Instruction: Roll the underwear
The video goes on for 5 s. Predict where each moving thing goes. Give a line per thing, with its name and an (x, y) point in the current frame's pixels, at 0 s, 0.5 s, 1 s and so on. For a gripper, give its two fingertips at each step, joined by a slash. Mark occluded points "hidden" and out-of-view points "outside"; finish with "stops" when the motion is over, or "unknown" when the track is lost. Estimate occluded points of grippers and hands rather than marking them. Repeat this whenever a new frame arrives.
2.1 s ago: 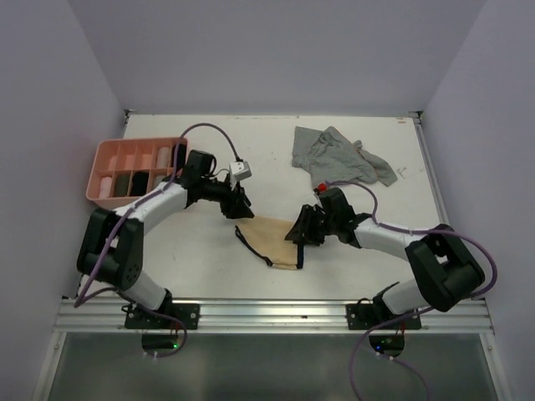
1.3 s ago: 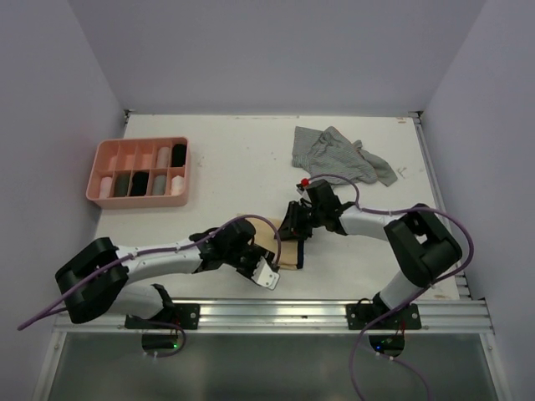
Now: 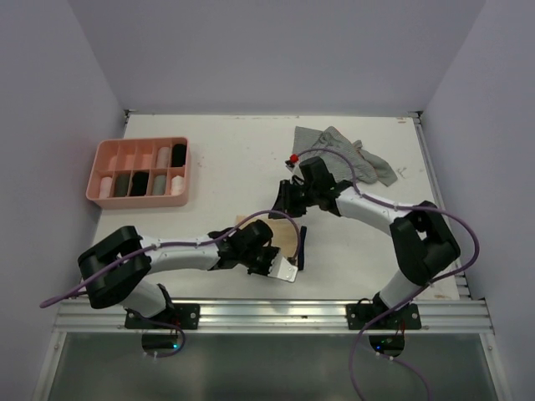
beige underwear with dark trim: (273, 241) (273, 238) (273, 236) (273, 234) (273, 233) (272, 231) (272, 228) (272, 225) (273, 219) (273, 216) (273, 214)
robot's left gripper: (275, 268)/(275, 268) (281, 258)/(281, 258) (281, 237)/(281, 237) (281, 228)/(281, 228) (281, 225)/(281, 225) (279, 223)/(279, 223) (278, 219)/(278, 219) (278, 218)/(278, 218) (281, 210)/(281, 210) (281, 208)/(281, 208) (284, 203)/(284, 205)
robot's right gripper: (270, 216)/(274, 217) (272, 219)/(276, 220) (272, 222)/(275, 222) (271, 223)/(272, 223) (269, 213)/(271, 214) (271, 213)/(271, 213) (271, 214)/(271, 214) (279, 206)/(280, 207) (306, 195)/(306, 195) (297, 205)/(297, 205) (292, 215)/(292, 215)

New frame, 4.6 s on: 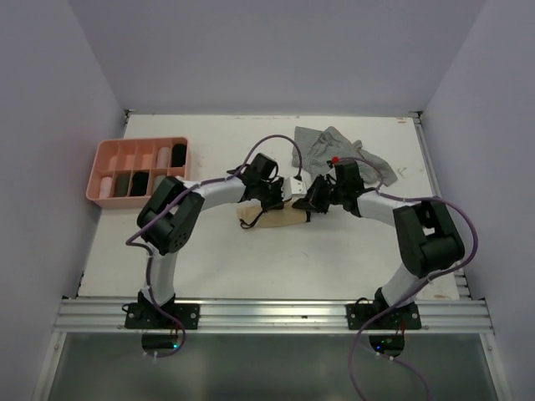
robot's left gripper: (283, 207)/(283, 207) (281, 201)/(282, 205) (269, 185)/(272, 190) (267, 206)/(269, 208) (267, 207)/(269, 209) (267, 211)/(269, 212) stops
robot's right gripper: (293, 205)/(293, 206) (291, 214)/(291, 214) (290, 210)/(290, 210) (287, 193)/(290, 195) (285, 203)/(289, 205) (281, 200)/(286, 203) (281, 208)/(286, 211) (276, 207)/(281, 210) (278, 209)/(278, 209) (276, 206)/(276, 206) (274, 202)/(274, 202)

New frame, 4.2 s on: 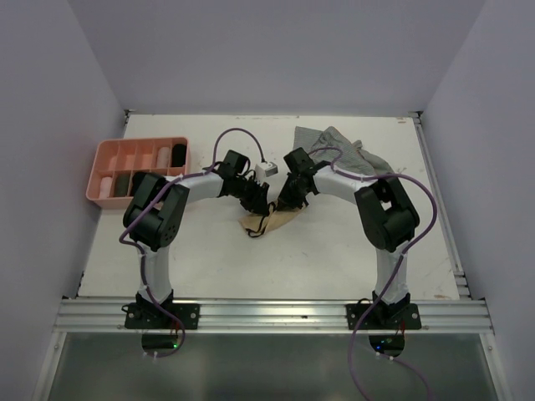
robot's left gripper: (267, 212)/(269, 214) (267, 212)/(269, 214) (262, 212)/(266, 216) (268, 205)/(270, 208) (271, 222)/(273, 223) (269, 222)/(270, 222) (270, 225)/(271, 225) (271, 226)/(272, 226) (271, 227)/(272, 227) (270, 226)/(271, 227) (268, 191)/(270, 197)
robot's right gripper: (278, 208)/(278, 208) (275, 204)/(275, 204) (274, 204)/(274, 204) (272, 203)/(273, 204) (270, 201)/(274, 204) (287, 187)/(301, 198) (283, 202)/(283, 202) (285, 211)/(285, 211) (281, 184)/(285, 191) (282, 199)/(286, 204) (295, 191)/(303, 198)

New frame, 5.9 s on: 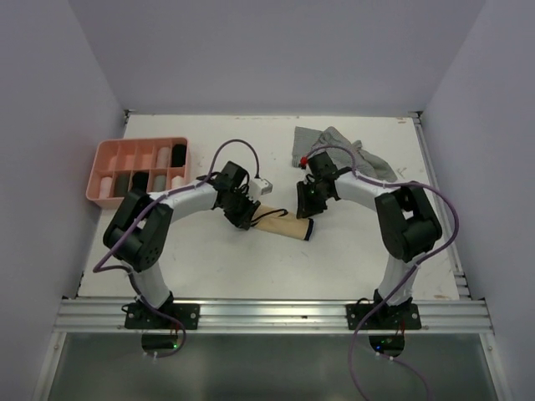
beige underwear with dark trim: (281, 223) (276, 225) (273, 228) (273, 228) (270, 226) (272, 226) (273, 227) (269, 230) (264, 234) (261, 237) (257, 239)
robot's left gripper: (245, 224)/(248, 227) (257, 201)/(262, 206) (236, 185)/(244, 197) (250, 246)/(249, 264) (263, 253)/(260, 266) (267, 251)/(266, 254) (267, 255)/(267, 255) (269, 261)/(269, 261) (265, 266)/(265, 266) (262, 267)/(262, 267) (257, 269)/(258, 269)
robot's right gripper: (298, 216)/(302, 216) (282, 244)/(287, 244) (280, 229)/(286, 229) (269, 244)/(273, 244) (266, 245)/(269, 246) (268, 243)/(271, 243) (291, 201)/(305, 203) (303, 228)/(316, 220) (269, 273)/(274, 255) (265, 278)/(268, 259) (259, 270)/(260, 268)

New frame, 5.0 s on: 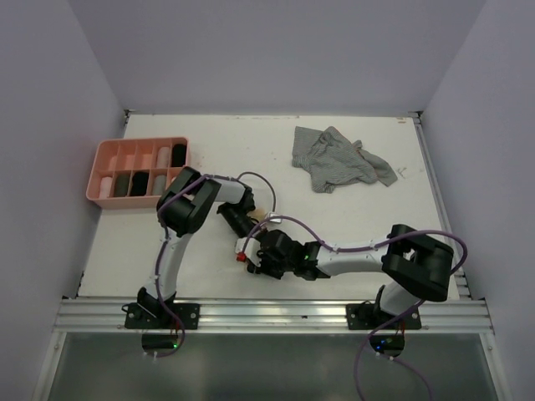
robot's left gripper: (258, 269)/(258, 269) (257, 235)/(258, 238) (219, 198)/(222, 205) (226, 246)/(225, 260) (241, 261)/(237, 275) (242, 269)/(242, 271) (247, 267)/(247, 267) (249, 261)/(249, 261) (246, 262)/(246, 262) stops
robot's right gripper: (260, 270)/(260, 267) (258, 273)/(258, 272) (253, 277)/(253, 276) (251, 274)/(251, 273) (250, 273)/(251, 273) (250, 272)/(251, 272) (258, 234)/(269, 232) (277, 241)/(285, 234) (262, 278)/(264, 261) (251, 270)/(252, 254) (248, 264)/(248, 262)

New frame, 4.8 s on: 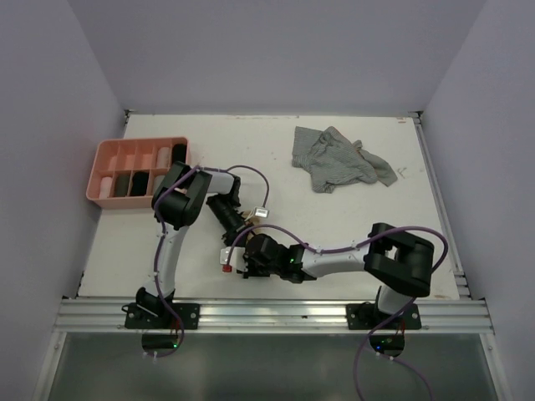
robot's left gripper: (244, 262)/(244, 262) (250, 222)/(248, 231) (196, 131)/(210, 156) (213, 226)/(214, 247) (231, 255)/(229, 269) (241, 260)/(239, 268) (243, 265)/(243, 265) (251, 263)/(251, 263) stops
robot's right gripper: (249, 265)/(249, 262) (246, 269)/(246, 268) (243, 268)/(243, 267) (244, 265)/(244, 265) (244, 265)/(244, 265) (244, 265)/(244, 265) (250, 243)/(258, 238) (284, 210)/(294, 203) (278, 260)/(286, 246) (260, 277)/(262, 259) (254, 270)/(254, 263)

